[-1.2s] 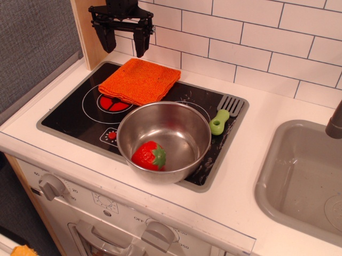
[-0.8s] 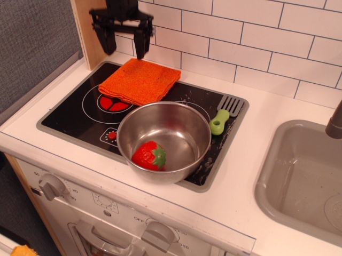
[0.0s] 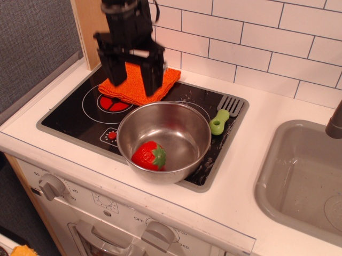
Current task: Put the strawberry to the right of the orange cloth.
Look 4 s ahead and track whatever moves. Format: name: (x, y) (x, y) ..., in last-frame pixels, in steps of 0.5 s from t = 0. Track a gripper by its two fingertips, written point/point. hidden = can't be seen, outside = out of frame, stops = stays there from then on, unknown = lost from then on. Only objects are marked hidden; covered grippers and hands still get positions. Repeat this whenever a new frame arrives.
red toy strawberry: (149, 156) (149, 156) (147, 156) (141, 158) (133, 162) (154, 127) (176, 92) (182, 88) (180, 97)
steel bowl: (164, 142) (164, 142) (164, 142) (159, 144) (152, 148) (153, 149) stops
black robot gripper: (118, 85)/(151, 95) (133, 116)/(164, 134) (140, 132)/(168, 154) (131, 145)/(158, 166) (123, 157)/(149, 176) (144, 123)/(171, 140) (165, 89)/(192, 103) (170, 83)/(198, 97) (168, 82)/(198, 95)

